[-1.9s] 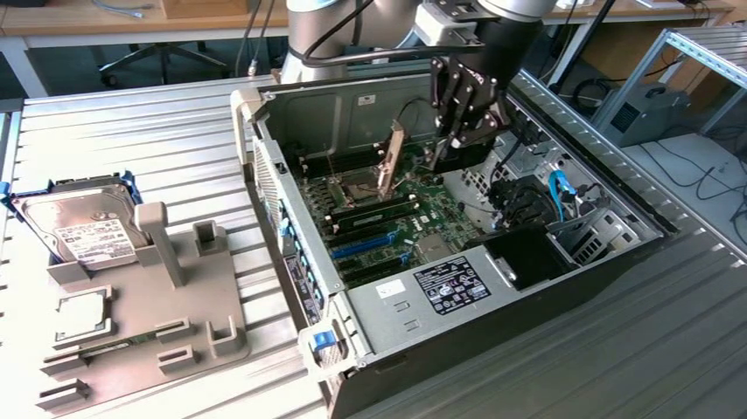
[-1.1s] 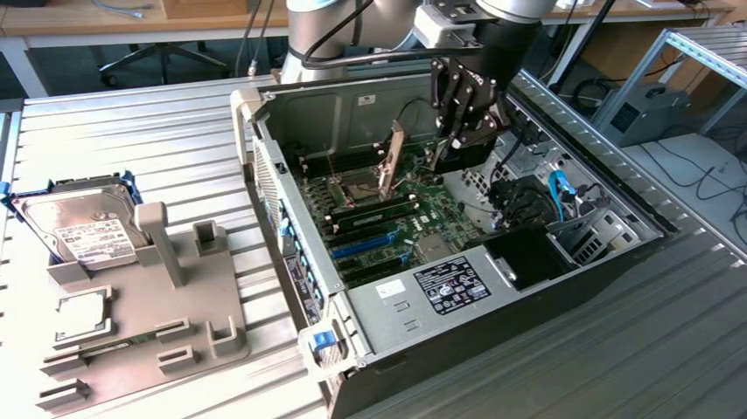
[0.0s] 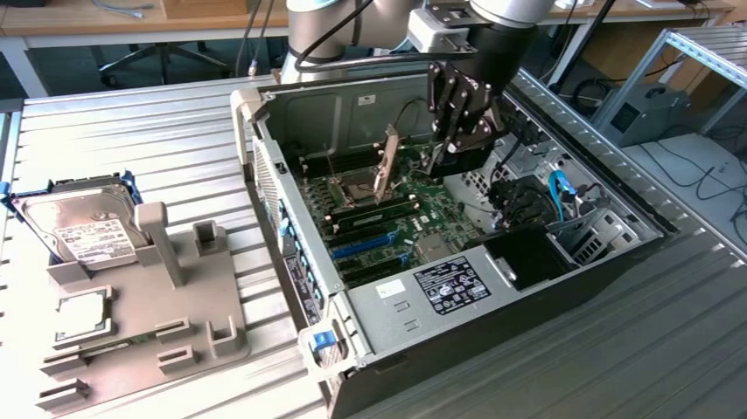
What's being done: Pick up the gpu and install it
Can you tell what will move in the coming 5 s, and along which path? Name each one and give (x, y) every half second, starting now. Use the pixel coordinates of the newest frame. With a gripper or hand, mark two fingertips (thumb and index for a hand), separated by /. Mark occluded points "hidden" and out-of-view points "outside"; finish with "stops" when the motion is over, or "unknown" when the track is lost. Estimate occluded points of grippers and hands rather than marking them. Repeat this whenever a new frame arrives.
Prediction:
graphics card with black fan: (433, 162) (432, 164) (431, 165) (430, 168) (428, 169) (427, 171) (426, 172) (424, 175) (421, 177) (419, 179) (416, 181)
gripper: (498, 154)/(504, 162) (497, 156)/(503, 164) (496, 157)/(502, 166) (495, 159)/(501, 168) (494, 161)/(500, 170) (492, 163)/(498, 172) (491, 164)/(497, 173) (489, 166)/(494, 174) (485, 168)/(491, 177) (482, 170)/(488, 179) (479, 171)/(485, 180)

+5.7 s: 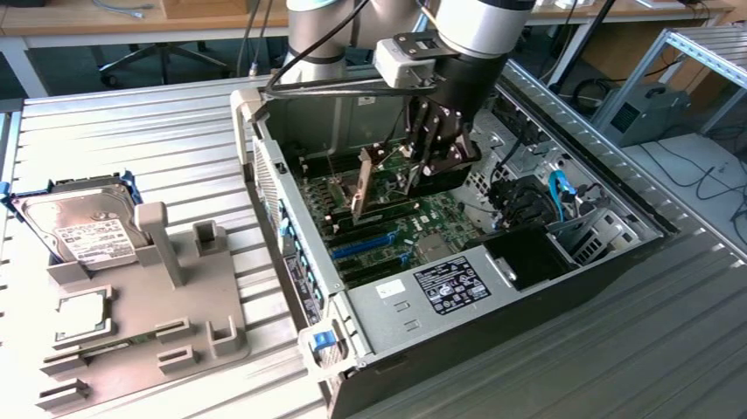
graphics card with black fan: (412, 184) (409, 186) (404, 189) (401, 191) (398, 192) (388, 202) (377, 211) (369, 219) (367, 221) stops
gripper: (474, 173)/(480, 182) (470, 175)/(475, 184) (466, 177)/(471, 186) (463, 178)/(468, 188) (460, 180)/(465, 190) (454, 184)/(459, 194) (446, 190)/(451, 199) (429, 204)/(433, 213) (421, 211)/(425, 220) stops

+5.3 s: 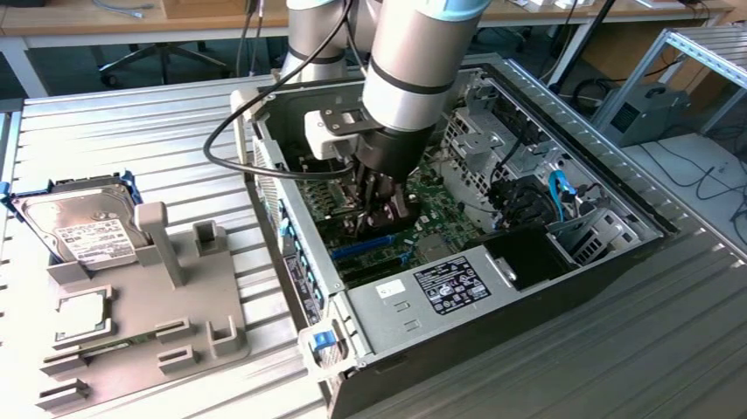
human hand: outside outside outside outside outside (738, 355)/(745, 343) (722, 344)/(742, 322) (712, 338)/(741, 299) (717, 338)/(744, 303) (724, 343)/(743, 317) (730, 338)/(744, 327)

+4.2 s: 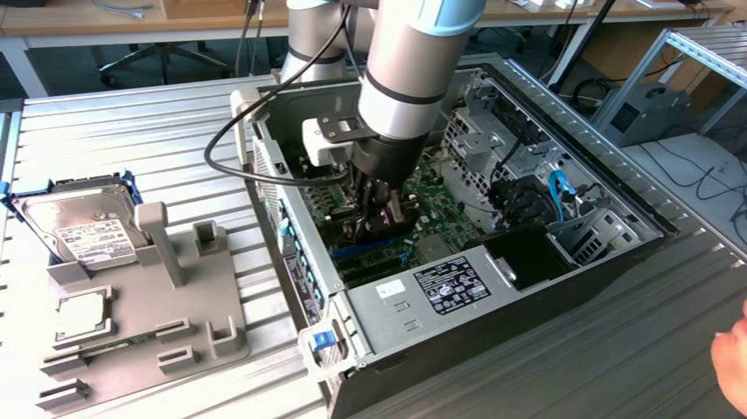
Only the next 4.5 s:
human hand: (719, 338)/(745, 305) (726, 341)/(744, 321) (733, 336)/(745, 331) outside outside outside outside outside outside (743, 327)/(745, 314)

